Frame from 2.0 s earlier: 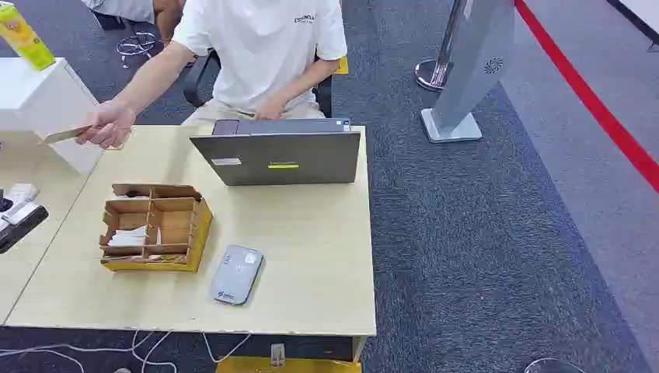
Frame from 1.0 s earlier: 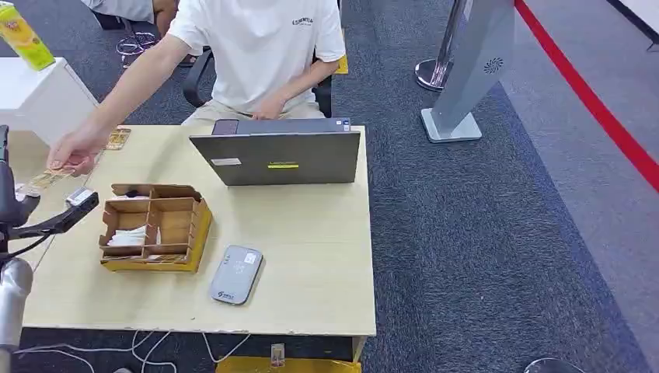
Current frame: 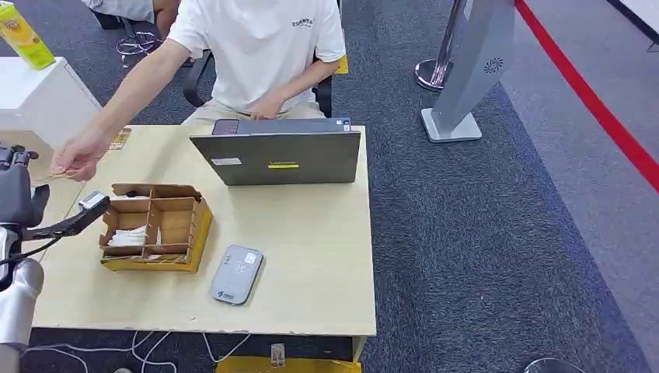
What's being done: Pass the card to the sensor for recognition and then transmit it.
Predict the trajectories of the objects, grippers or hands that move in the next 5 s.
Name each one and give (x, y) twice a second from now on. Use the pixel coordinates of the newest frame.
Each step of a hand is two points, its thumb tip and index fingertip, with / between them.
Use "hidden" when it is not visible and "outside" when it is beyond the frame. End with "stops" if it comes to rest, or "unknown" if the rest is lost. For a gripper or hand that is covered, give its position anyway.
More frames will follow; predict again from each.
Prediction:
gold printed card: (54, 177) (58, 164) hidden hidden hidden (221, 254) (149, 213) (76, 171) (54, 154) (74, 150) (135, 131)
grey robot hand: (44, 186)/(36, 155) (43, 174)/(42, 166) (79, 173)/(78, 166) (133, 206)/(132, 198) (187, 239)/(186, 229) (217, 257)/(216, 246) (147, 215)/(145, 206) (78, 173)/(75, 165) (51, 160)/(47, 151) (77, 173)/(62, 130) (137, 208)/(119, 144)
human hand on the left: (56, 170)/(64, 175) (70, 155)/(71, 161) (193, 125)/(197, 133) (196, 124)/(200, 132) (199, 122)/(204, 131) (191, 123)/(197, 133) (139, 131)/(150, 150) (86, 139)/(102, 166) (54, 145)/(68, 172) (64, 143)/(74, 161) (129, 123)/(134, 137)

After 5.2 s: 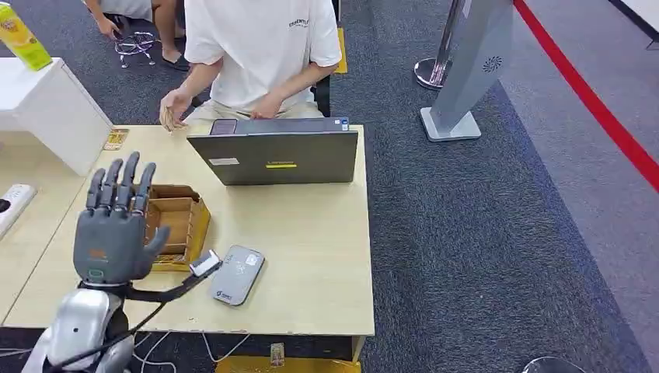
gold printed card: (169, 120) (179, 145) stops
grey robot hand: (166, 228)/(151, 164) (188, 309)/(194, 243) (182, 299)/(185, 234) (176, 289)/(176, 225) (170, 279)/(167, 215) (167, 288)/(162, 224) (162, 292)/(154, 230) (153, 287)/(141, 228) (151, 278)/(137, 220) (156, 266)/(143, 209) (173, 259)/(165, 204)
human hand on the left: (165, 111)/(167, 126) (193, 137)/(179, 147) (196, 133)/(187, 143) (199, 129)/(194, 138) (203, 126)/(202, 134) stops

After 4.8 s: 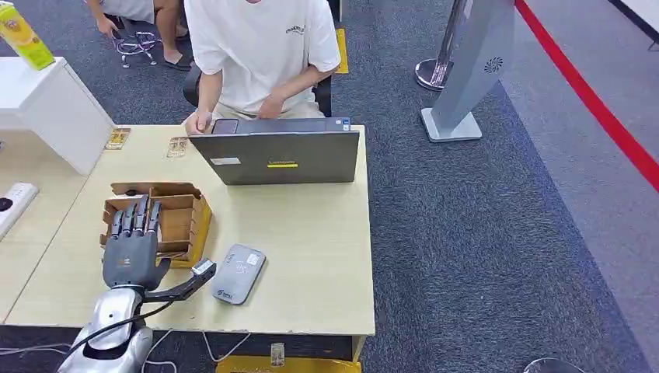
grey robot hand: (167, 260)/(158, 202) (181, 259)/(176, 208) (185, 250)/(187, 242) (178, 250)/(179, 239) (180, 257)/(176, 220) (181, 263)/(174, 207) (171, 269)/(164, 209) (155, 276)/(148, 217) (141, 282)/(133, 223) (136, 280)/(126, 223) (139, 275)/(126, 217)

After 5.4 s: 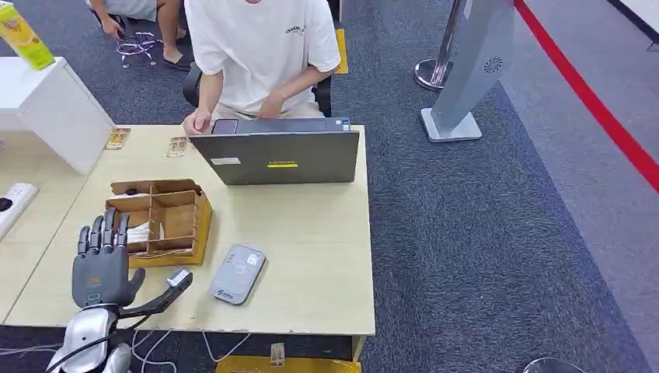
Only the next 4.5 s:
gold printed card: (175, 251) (175, 251) (175, 252) (174, 253) (173, 253) (174, 227) (158, 184) (94, 131) hidden hidden
grey robot hand: (141, 270)/(126, 213) (154, 268)/(143, 212) (160, 264)/(152, 219) (160, 260)/(156, 232) (161, 256)/(160, 245) (165, 236)/(164, 225) (152, 196)/(150, 185) (92, 137)/(89, 124) (73, 134)/(69, 115) (93, 171)/(84, 117)
human hand on the left: (200, 125)/(200, 134) (201, 125)/(200, 134) (202, 125)/(200, 134) (201, 125)/(200, 134) (201, 125)/(199, 134) (198, 124)/(198, 134) (169, 127)/(174, 143) (92, 133)/(105, 161) (68, 128)/(81, 156) (72, 141)/(82, 165)

